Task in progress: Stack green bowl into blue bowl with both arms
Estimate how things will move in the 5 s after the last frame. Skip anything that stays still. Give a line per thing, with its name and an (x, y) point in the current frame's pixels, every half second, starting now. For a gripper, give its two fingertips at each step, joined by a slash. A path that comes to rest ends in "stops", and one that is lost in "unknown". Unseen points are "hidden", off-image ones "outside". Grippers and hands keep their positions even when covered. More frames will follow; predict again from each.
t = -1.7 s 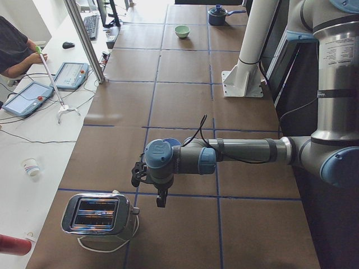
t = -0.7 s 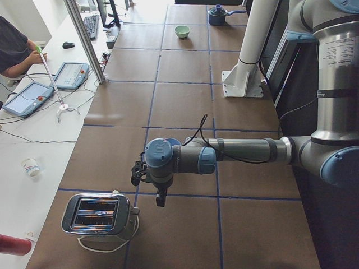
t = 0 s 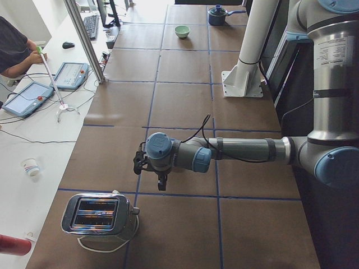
blue bowl: (170, 149) (170, 149) (170, 149) (170, 148) (170, 142) (171, 136) (169, 123) (160, 90) (164, 86) (168, 81) (171, 79)
robot's left gripper: (165, 185)/(166, 166) (171, 176)/(171, 159) (174, 171)/(173, 155) (173, 167)/(173, 152) (174, 166)/(174, 153) (175, 157)/(175, 155) (172, 134)/(172, 133) (165, 98)/(165, 97) (171, 82)/(170, 81) (174, 84)/(174, 84) (175, 86)/(174, 82)

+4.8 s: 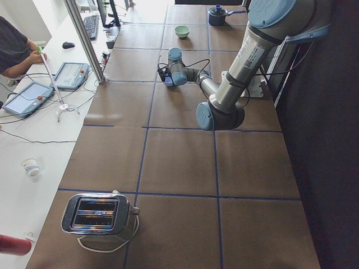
green bowl: (182, 31) (182, 31) (182, 31) (182, 31) (182, 31) (182, 31) (182, 31) (181, 30) (177, 30) (169, 32) (168, 44)
robot's left gripper: (175, 85)/(174, 84) (174, 87)/(170, 79) (167, 90)/(162, 79) (164, 89)/(159, 77) (164, 95)/(161, 82) (166, 96)/(164, 84) (167, 98)/(165, 85) (167, 99)/(165, 86) (166, 110)/(165, 98) (165, 128)/(167, 114) (164, 138)/(168, 125)
robot's right gripper: outside outside (174, 1)/outside (175, 14)/(177, 11) (178, 26)/(180, 22) (180, 28)/(182, 24) (181, 29)/(183, 27) (183, 28)/(183, 28) (179, 25)/(179, 25) (170, 29)/(170, 29) (169, 44)/(170, 44)

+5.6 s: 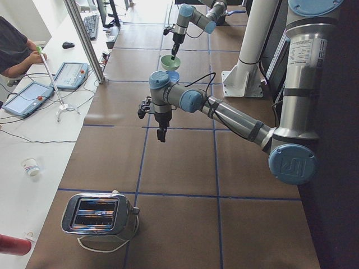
green bowl: (171, 62) (171, 65) (171, 68) (171, 71) (171, 75) stops
robot's left gripper: (164, 142)/(168, 128) (164, 143)/(168, 129) (164, 143)/(168, 129) (164, 142)/(168, 128) (164, 142)/(168, 128) (163, 142)/(167, 128) (160, 149)/(162, 134) (161, 156)/(163, 141) (161, 170)/(162, 153) (162, 193)/(166, 174) (165, 198)/(169, 178)
robot's right gripper: (173, 60)/(174, 60) (173, 64)/(173, 63) (173, 67)/(174, 67) (173, 67)/(174, 67) (173, 68)/(174, 66) (168, 63)/(172, 59) (166, 40)/(168, 36) (170, 19)/(168, 14) (174, 10)/(174, 6) (175, 7)/(175, 3) (177, 7)/(176, 3)

